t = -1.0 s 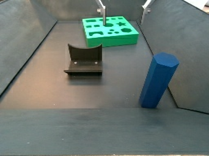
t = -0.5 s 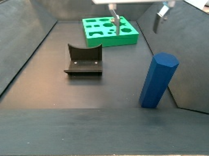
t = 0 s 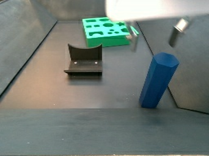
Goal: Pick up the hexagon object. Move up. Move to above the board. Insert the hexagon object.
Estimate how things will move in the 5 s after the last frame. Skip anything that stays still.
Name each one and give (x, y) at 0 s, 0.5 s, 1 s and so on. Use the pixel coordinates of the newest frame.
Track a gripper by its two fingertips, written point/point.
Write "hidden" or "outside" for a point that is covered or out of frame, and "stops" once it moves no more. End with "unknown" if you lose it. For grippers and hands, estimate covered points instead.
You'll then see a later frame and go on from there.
blue hexagonal peg: (158, 80) (158, 80) (158, 80) (161, 80) (162, 79) (165, 70) (170, 51) (169, 23) (165, 4) (150, 0) (137, 0)
gripper: (134, 49)/(168, 46) (146, 64)/(180, 60) (148, 69)/(184, 67) (157, 68)/(174, 67) (156, 66)/(172, 65) (159, 57)/(176, 57) (162, 36)/(181, 35) outside outside outside outside

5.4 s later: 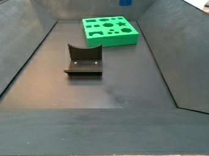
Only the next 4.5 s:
blue hexagonal peg: (127, 0) hidden hidden hidden (130, 1) (129, 6) (128, 11) (128, 14) (127, 14) (126, 15)
gripper: outside outside outside outside outside outside outside (123, 0)/outside (120, 1)/outside (121, 3)/(129, 1)

